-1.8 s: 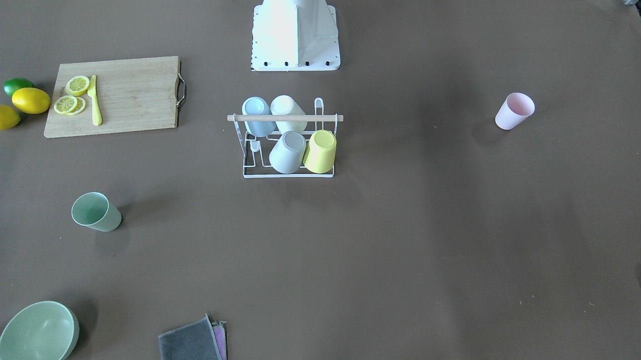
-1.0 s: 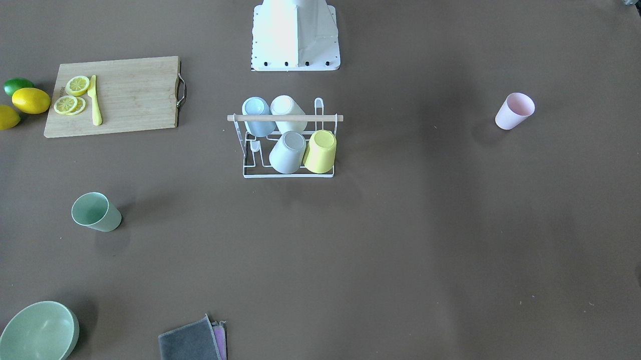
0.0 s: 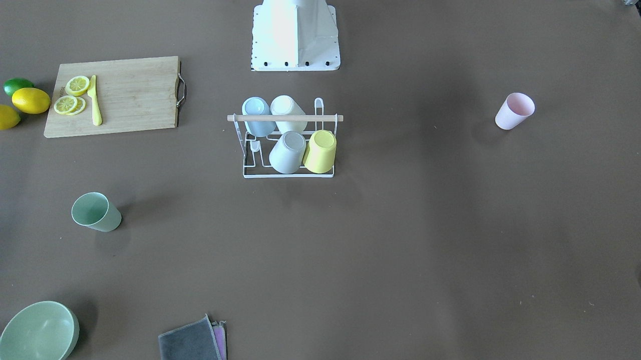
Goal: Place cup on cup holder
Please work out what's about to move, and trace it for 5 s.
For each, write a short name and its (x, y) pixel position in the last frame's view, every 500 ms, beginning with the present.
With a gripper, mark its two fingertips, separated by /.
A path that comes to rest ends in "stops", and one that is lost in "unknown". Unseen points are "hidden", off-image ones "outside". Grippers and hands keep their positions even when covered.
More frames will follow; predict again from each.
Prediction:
robot's left gripper: outside outside/(636, 128) outside/(638, 135) outside/(631, 137) outside/(601, 127) (612, 133)/(574, 110) (572, 119)/(544, 93) (545, 115)/(525, 88) (532, 116)/(515, 88) (523, 118)/(507, 90) (519, 126)/(502, 100)
robot's right gripper: outside outside outside (20, 164)/outside (49, 180)/(3, 198) (71, 200)/(25, 221) (91, 203)/(46, 225) (104, 199)/(61, 221) (102, 203)/(65, 228) (98, 216)/(67, 239) (109, 219)/(70, 244)

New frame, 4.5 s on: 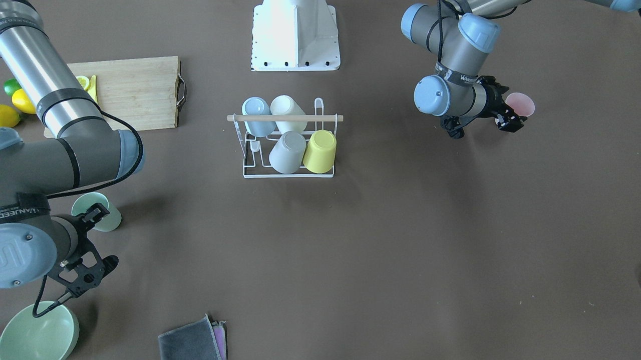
green cup: (96, 212) hidden hidden hidden hidden (96, 212) (96, 212) (96, 212) (96, 212) (90, 213) (83, 214)
robot's left gripper: (523, 118)/(507, 90) (518, 127)/(502, 100) (520, 127)/(503, 102) (522, 126)/(504, 102) (522, 126)/(504, 103) (524, 125)/(505, 102) (525, 123)/(507, 100) (530, 122)/(511, 99) (532, 121)/(514, 99) stops
robot's right gripper: (98, 216)/(67, 239) (109, 219)/(70, 244) (124, 207)/(86, 231) (114, 206)/(79, 235) (124, 202)/(94, 233) (124, 199)/(96, 231) (122, 196)/(96, 229) (115, 196)/(90, 229) (107, 195)/(84, 228) (101, 196)/(81, 227) (91, 201)/(75, 226)

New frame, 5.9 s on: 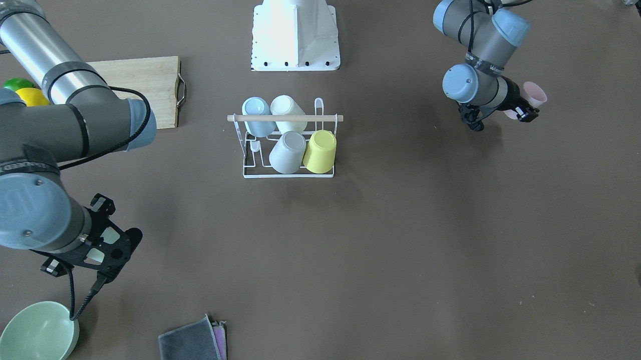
green cup: (100, 243) (116, 233) (131, 224) (133, 213) (138, 201) (174, 190) (204, 179) (217, 170) (231, 160) (241, 152) (247, 143)
pink cup: (526, 101) (544, 117) (562, 133) (556, 136) (542, 135) (511, 136) (480, 131) (452, 107) (423, 83) (395, 70) (369, 66)
robot's left gripper: (535, 111)/(521, 93) (560, 118)/(544, 99) (578, 144)/(558, 124) (576, 151)/(553, 131) (562, 158)/(539, 138) (523, 162)/(501, 141) (481, 156)/(459, 135) (464, 144)/(441, 124) (429, 114)/(408, 93) (372, 66)/(359, 42) (333, 61)/(324, 37)
robot's right gripper: (105, 224)/(85, 253) (131, 213)/(108, 243) (150, 209)/(128, 240) (157, 198)/(135, 230) (152, 192)/(132, 225) (192, 184)/(175, 215) (229, 168)/(212, 197) (241, 152)/(229, 181) (245, 151)/(237, 179) (258, 146)/(253, 174) (260, 133)/(257, 160)

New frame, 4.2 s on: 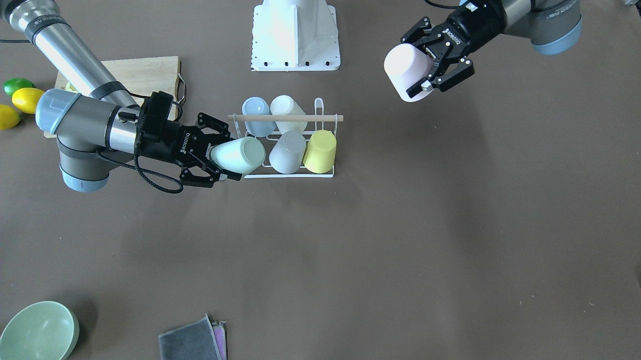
green cup: (237, 156) (244, 148) (250, 139) (255, 132) (257, 131) (254, 131) (252, 132) (250, 135) (253, 154) (256, 158) (256, 158)
pink cup: (410, 72) (383, 68) (356, 64) (335, 64) (328, 73) (323, 76) (318, 79) (315, 82) (315, 85) (315, 84) (316, 93)
robot's left gripper: (402, 93)/(384, 70) (350, 58)/(339, 34) (330, 66)/(320, 42) (324, 84)/(314, 60) (319, 91)/(309, 67) (313, 94)/(305, 71) (310, 101)/(300, 78) (305, 100)/(296, 77) (307, 103)/(298, 81) (306, 102)/(297, 80) (310, 104)/(298, 74)
robot's right gripper: (250, 150)/(243, 178) (262, 138)/(258, 166) (261, 132)/(257, 159) (268, 130)/(264, 156) (269, 128)/(265, 154) (269, 126)/(265, 151) (262, 127)/(258, 152) (261, 128)/(257, 152) (257, 122)/(252, 157) (247, 130)/(240, 166) (206, 164)/(195, 202)

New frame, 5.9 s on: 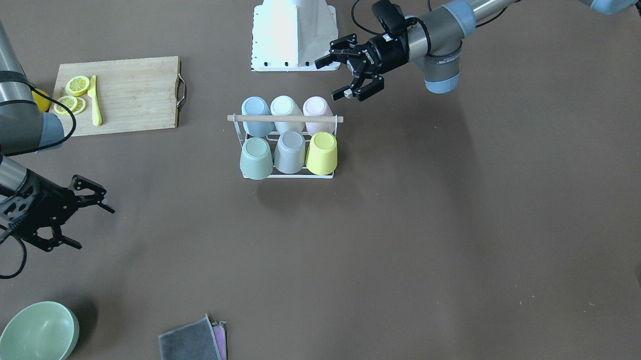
robot's left gripper: (336, 97)/(320, 69) (370, 125)/(348, 98) (423, 169)/(395, 146) (484, 193)/(450, 177) (510, 192)/(473, 178) (534, 181)/(494, 168) (608, 156)/(566, 150) outside/(635, 125) outside outside outside
robot's right gripper: (107, 213)/(76, 244) (37, 207)/outside outside outside outside outside outside outside stops

